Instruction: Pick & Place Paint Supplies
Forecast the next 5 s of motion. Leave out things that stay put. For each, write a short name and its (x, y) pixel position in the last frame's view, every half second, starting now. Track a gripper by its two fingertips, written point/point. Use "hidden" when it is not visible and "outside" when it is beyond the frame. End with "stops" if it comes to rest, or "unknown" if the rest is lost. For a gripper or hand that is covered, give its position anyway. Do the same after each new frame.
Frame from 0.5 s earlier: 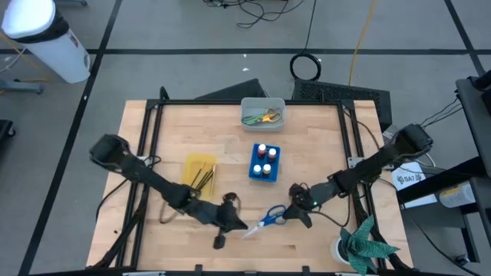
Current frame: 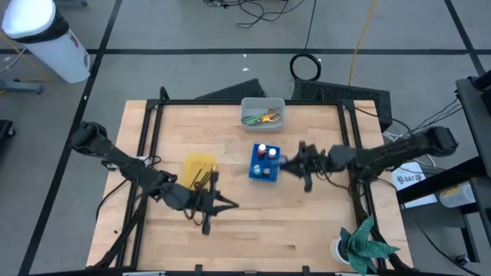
blue-handled scissors: (272, 164) (269, 143) (266, 121) (266, 113) stops
robot's left gripper: (240, 205)/(240, 207) (244, 183)/(244, 185) (244, 179)/(244, 180) (234, 173)/(234, 176) (193, 153)/(193, 155) (190, 152)/(190, 155) (189, 152)/(189, 154) (193, 155)/(193, 157) stops
robot's right gripper: (279, 167)/(279, 166) (288, 115)/(288, 114) (279, 108)/(282, 106) (281, 110)/(285, 105) (316, 130)/(317, 122) (326, 141)/(327, 133) (315, 142)/(316, 135) (310, 143)/(312, 136) stops

